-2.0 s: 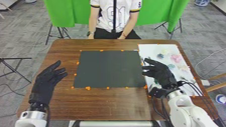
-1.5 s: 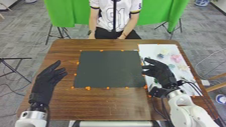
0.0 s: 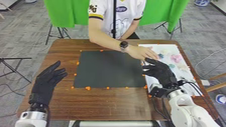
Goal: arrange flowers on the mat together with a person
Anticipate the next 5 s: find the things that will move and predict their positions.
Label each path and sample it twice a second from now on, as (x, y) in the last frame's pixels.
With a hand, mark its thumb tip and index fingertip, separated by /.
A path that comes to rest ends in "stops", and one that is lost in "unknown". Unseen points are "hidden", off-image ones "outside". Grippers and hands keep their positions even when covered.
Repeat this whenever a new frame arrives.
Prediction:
branching sprig with buds: (182, 83) (182, 83) (182, 83) (182, 83) (182, 83) (182, 83) (182, 83) (182, 83) (183, 83) (183, 83) (170, 68)
left robot hand: (66, 74)/(60, 61) (66, 74)/(60, 62) (66, 74)/(60, 62) (66, 74)/(59, 62) (65, 74)/(58, 61) (64, 74)/(58, 62) (63, 74)/(57, 62) (63, 74)/(56, 61) (62, 73)/(56, 61) (61, 73)/(55, 60) (60, 73)/(53, 59)
right robot hand: (143, 73)/(145, 59) (143, 72)/(145, 59) (143, 72)/(145, 58) (143, 71)/(146, 58) (149, 72)/(151, 58) (173, 80)/(170, 66) (184, 84)/(180, 75) (187, 88)/(184, 85) (188, 88)/(187, 87) (189, 87)/(187, 86) (175, 74)/(172, 72)
human hand with wristwatch on the left: (152, 48)/(159, 58) (122, 55)/(122, 67) (98, 59)/(94, 71) (97, 45)/(94, 54) (91, 37)/(87, 39) (91, 39)/(88, 41) outside outside outside outside outside

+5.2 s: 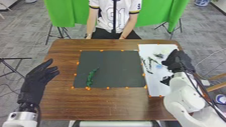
branching sprig with buds: (161, 58) (118, 56) (113, 63) (109, 70) (104, 78) (104, 78) stops
dark forked sprig: (147, 65) hidden hidden hidden (147, 65) hidden hidden hidden (147, 65) (147, 65) (138, 70)
left robot hand: (59, 72)/(52, 59) (60, 71)/(54, 57) (62, 69)/(56, 56) (64, 68)/(58, 55) (65, 67)/(60, 53) (62, 68)/(56, 54) (59, 69)/(52, 56) (55, 71)/(47, 57) (48, 74)/(37, 59) (54, 72)/(45, 58) (55, 72)/(45, 58)
right robot hand: (165, 65)/(162, 63) (125, 60)/(123, 59) (119, 66)/(116, 64) (112, 72)/(110, 70) (106, 78)/(104, 75) (111, 70)/(108, 63) (117, 61)/(112, 52) (126, 55)/(123, 43) (147, 58)/(152, 44) (148, 60)/(154, 47) (148, 61)/(154, 47)
human hand with wristwatch on the left: outside outside outside outside outside outside outside outside (98, 39)/(95, 42) (129, 34)/(128, 40) (127, 50)/(127, 54)

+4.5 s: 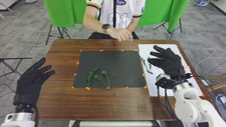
dark forked sprig: (147, 65) (138, 70) (128, 75) (125, 77) stops
right robot hand: (148, 60)/(154, 47) (148, 61)/(154, 47) (149, 62)/(154, 48) (149, 63)/(154, 49) (149, 63)/(154, 50) (149, 64)/(154, 50) (153, 65)/(156, 51) (159, 68)/(157, 56) (161, 70)/(155, 63) (159, 71)/(154, 68) (160, 71)/(157, 68)
human hand with wristwatch on the left: (129, 34)/(128, 40) (127, 50)/(127, 54) (125, 65)/(127, 69) (124, 72)/(127, 75) (124, 72)/(127, 75) (117, 51)/(119, 53) (100, 27)/(101, 29) (93, 39)/(90, 42) outside outside outside

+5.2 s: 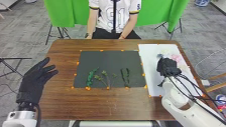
light blue flower: hidden (123, 59) hidden hidden hidden (83, 78) stops
left robot hand: (58, 71)/(49, 58) (59, 66)/(50, 50) (60, 57)/(52, 41) (63, 55)/(54, 39) (66, 54)/(57, 38) (63, 56)/(55, 40) (58, 62)/(49, 47) (55, 68)/(46, 53) (54, 72)/(45, 58) (55, 73)/(46, 60) (56, 74)/(46, 60)
right robot hand: (160, 70)/(157, 68) (125, 60)/(122, 58) (83, 65)/(81, 62) (82, 70)/(78, 65) (82, 75)/(75, 68) (82, 72)/(77, 65) (82, 59)/(81, 51) (115, 59)/(116, 47) (140, 63)/(141, 49) (142, 67)/(144, 53) (142, 67)/(144, 53)
human hand with wristwatch on the left: outside outside outside outside outside outside outside outside outside (105, 35)/(104, 39) (124, 41)/(124, 44)

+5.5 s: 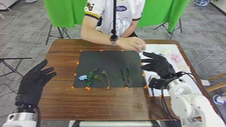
pale teal rose: (142, 49) (94, 64) stops
cream flower: (183, 68) (183, 68) (183, 68) (183, 68) hidden (183, 68) (183, 68) (182, 67) (171, 62) (126, 52) (101, 60)
right robot hand: (141, 67)/(143, 53) (141, 67)/(143, 53) (142, 67)/(143, 53) (151, 66)/(150, 52) (173, 66)/(168, 55) (185, 68)/(177, 62) (184, 71)/(179, 69) (182, 68)/(179, 65) (172, 63)/(169, 61) (129, 55)/(126, 52) (103, 63)/(101, 61)
human hand with wristwatch on the left: (142, 47)/(145, 49) (94, 54)/(93, 58) (91, 35)/(88, 38) (92, 38)/(89, 41) outside outside outside outside outside outside outside

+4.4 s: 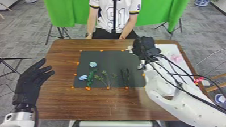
cream flower: (132, 50) (101, 59) (100, 66) (99, 71) (100, 72) (101, 73) (101, 74) stops
left robot hand: (54, 72)/(45, 59) (55, 71)/(46, 57) (57, 71)/(48, 57) (58, 71)/(50, 57) (58, 71)/(50, 57) (58, 72)/(50, 58) (59, 72)/(51, 59) (59, 72)/(51, 59) (58, 73)/(50, 60) (55, 73)/(46, 60) (53, 73)/(44, 60)
right robot hand: (135, 53)/(132, 50) (104, 62)/(101, 59) (102, 69)/(99, 65) (101, 73)/(97, 69) (101, 74)/(97, 70) (101, 74)/(97, 70) (101, 75)/(95, 69) (100, 73)/(93, 64) (101, 63)/(98, 54) (120, 53)/(120, 41) (147, 57)/(148, 42)

